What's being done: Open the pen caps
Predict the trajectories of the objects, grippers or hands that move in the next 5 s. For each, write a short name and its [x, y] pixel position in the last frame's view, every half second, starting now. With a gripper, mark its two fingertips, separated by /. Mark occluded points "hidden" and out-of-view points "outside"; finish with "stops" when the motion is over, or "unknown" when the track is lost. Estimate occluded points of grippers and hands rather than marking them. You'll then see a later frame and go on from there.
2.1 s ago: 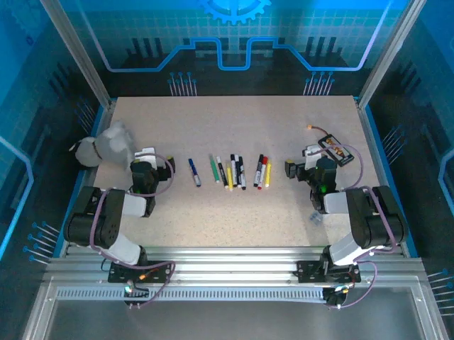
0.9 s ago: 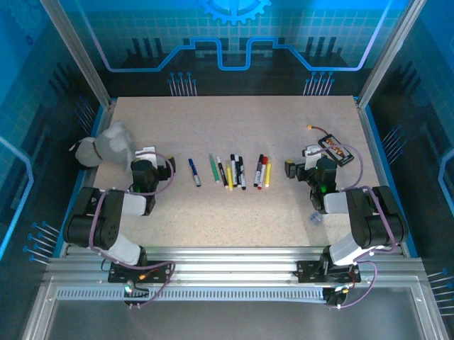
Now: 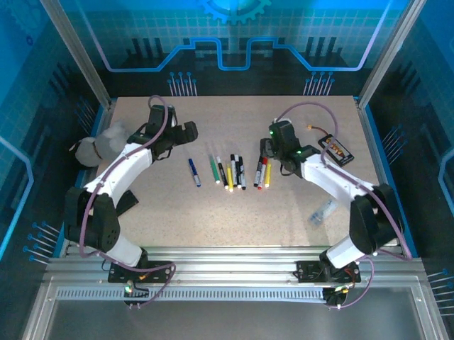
blue marker: [194, 173] [194, 173] [194, 173] [195, 172] [196, 171] [196, 170] [201, 164] [206, 156] [208, 156] stops
blue marker cap: [191, 162] [191, 162] [191, 162] [191, 161] [192, 160] [193, 159] [197, 152] [203, 145] [205, 145] [206, 146] [205, 149]
robot's left gripper: [168, 136]/[190, 130] [172, 155]/[185, 151] [178, 164]/[190, 159] [185, 165]/[194, 162] [187, 165]/[193, 163] [191, 162]/[191, 162] [197, 154]/[197, 154] [203, 144]/[203, 144] [206, 144]/[206, 144] [205, 147]/[207, 146] [203, 148]/[208, 146]
robot's right gripper: [267, 144]/[284, 144] [244, 159]/[260, 158] [236, 163]/[252, 161] [235, 165]/[251, 162] [233, 166]/[249, 164] [227, 165]/[243, 162] [211, 170]/[225, 167] [202, 168]/[215, 166] [202, 166]/[209, 165] [207, 168]/[210, 167] [206, 169]/[209, 169]

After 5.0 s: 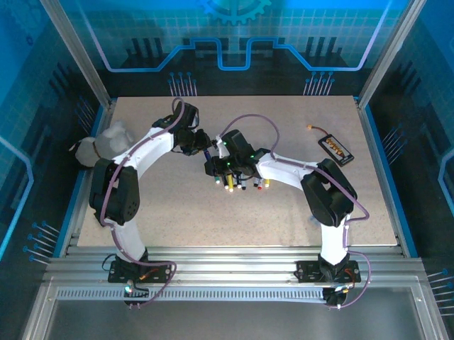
blue marker: [209, 159] [212, 162] [246, 155] [280, 147] [298, 149] [306, 156] stops
blue marker cap: [205, 149] [206, 148] [188, 144] [170, 141] [167, 146] [167, 147] [166, 149] hidden hidden hidden hidden
robot's left gripper: [203, 148]/[208, 146] [206, 149]/[209, 147] [186, 129]/[189, 127] [165, 136]/[167, 135] [164, 146]/[167, 145] [164, 148]/[167, 148] [162, 149]/[168, 148] [159, 148]/[167, 146] [180, 134]/[188, 132] [200, 147]/[207, 145] [204, 156]/[211, 155]
robot's right gripper: [206, 169]/[209, 169] [209, 172]/[212, 171] [227, 190]/[231, 189] [278, 151]/[282, 152] [297, 156]/[301, 156] [303, 162]/[311, 162] [302, 162]/[312, 163] [304, 154]/[315, 155] [271, 151]/[282, 150] [228, 167]/[236, 164] [225, 167]/[235, 164]

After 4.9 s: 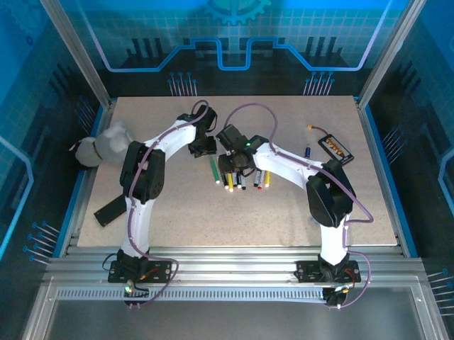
green pen: [214, 169] [214, 169] [211, 169] [211, 169] [213, 159] [215, 161] [216, 160] [216, 160] [216, 161] [223, 164] [234, 170]
robot's left gripper: [203, 155]/[210, 154] [206, 160]/[213, 159] [208, 160]/[211, 160] [207, 159]/[210, 159] [209, 149]/[211, 149] [213, 152]/[214, 151] [214, 149]/[215, 149] [214, 147]/[215, 147] [211, 148]/[215, 147] [212, 148]/[215, 147] [201, 131]/[203, 130]
robot's right gripper: [225, 167]/[235, 164] [227, 170]/[237, 168] [228, 170]/[238, 167] [221, 172]/[230, 170] [211, 170]/[222, 170] [212, 164]/[221, 165] [213, 167]/[221, 168] [215, 167]/[216, 167] [214, 168]/[215, 169] [213, 168]/[214, 169] [218, 205]/[219, 205]

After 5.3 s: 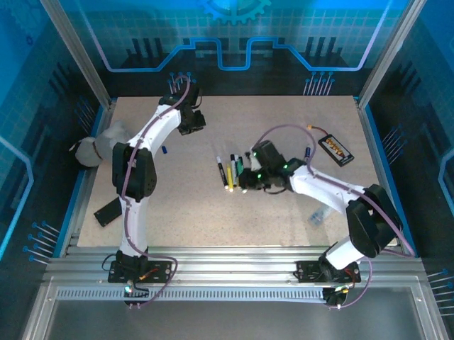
blue marker: [307, 157] [307, 157] [308, 157] [311, 157] hidden hidden hidden [320, 156] stops
green pen: [241, 174] [282, 152] [294, 155] [302, 158] [304, 159] hidden hidden hidden hidden hidden [304, 159]
robot's left gripper: [194, 129]/[196, 128] [176, 147]/[178, 146] [174, 152]/[176, 152] [171, 153]/[178, 152] [175, 139]/[184, 137] [211, 150]/[219, 148] [213, 153]/[221, 152] [214, 159]/[222, 158] [217, 161]/[222, 160] [217, 160]/[220, 160] [216, 153]/[218, 152]
robot's right gripper: [240, 184]/[241, 184] [281, 159]/[283, 159] [294, 162]/[296, 163] [297, 164]/[305, 164] [288, 143]/[299, 144] [264, 161]/[277, 160] [262, 161]/[277, 160] [261, 161]/[275, 161] [259, 162]/[273, 161] [251, 165]/[264, 165] [223, 174]/[234, 175]

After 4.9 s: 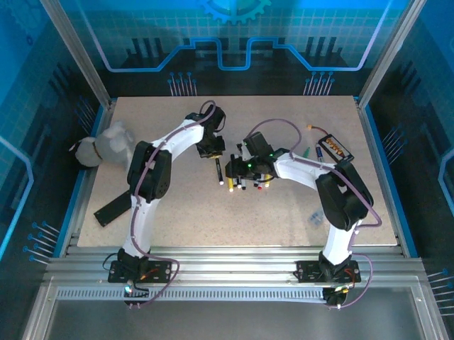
black pen with white end: [219, 168] [222, 163] [222, 164] [222, 165] [222, 167] [223, 169] [240, 167] [269, 162] [288, 160] [292, 162] [296, 164]
translucent pen cap: [216, 155] [219, 150] [220, 151] [220, 150] [220, 150] [219, 149] [210, 149] [196, 150] [187, 151] stops
robot's left gripper: [215, 156]/[217, 155] [218, 151]/[220, 151] [219, 151]/[221, 151] [219, 150]/[221, 150] [217, 150]/[222, 148] [218, 149]/[221, 149] [200, 120]/[202, 119] [188, 149]/[190, 148] [185, 150]/[188, 150] stops
robot's right gripper: [227, 173]/[238, 174] [217, 168]/[227, 170] [217, 169]/[222, 170] [219, 171]/[220, 171] [218, 171]/[219, 171] [218, 171]/[219, 171] [225, 215]/[226, 215] [272, 167]/[274, 168] [288, 165]/[290, 165] [291, 167]/[296, 168] [293, 168]/[303, 170]

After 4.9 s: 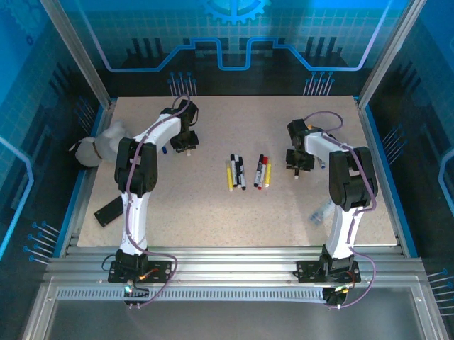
yellow pen: [230, 177] [230, 177] [230, 177] [230, 177] [230, 177] [230, 177] [229, 177] [226, 177] [226, 173] [228, 169] [230, 166]
robot's left gripper: [184, 151]/[189, 149] [184, 146]/[190, 145] [196, 141]/[202, 139] [219, 155]/[224, 155] [224, 159]/[230, 159] [224, 160]/[230, 160] [223, 164]/[229, 164] [225, 165]/[227, 165] [224, 160]/[225, 160] [228, 156]/[229, 156] [229, 153]/[231, 153]
robot's right gripper: [293, 168]/[302, 169] [294, 164]/[305, 166] [289, 152]/[301, 155] [271, 163]/[282, 165] [268, 165]/[280, 166] [267, 166]/[279, 167] [266, 166]/[278, 167] [262, 166]/[274, 167] [236, 171]/[246, 172] [227, 167]/[237, 169] [226, 167]/[235, 169]

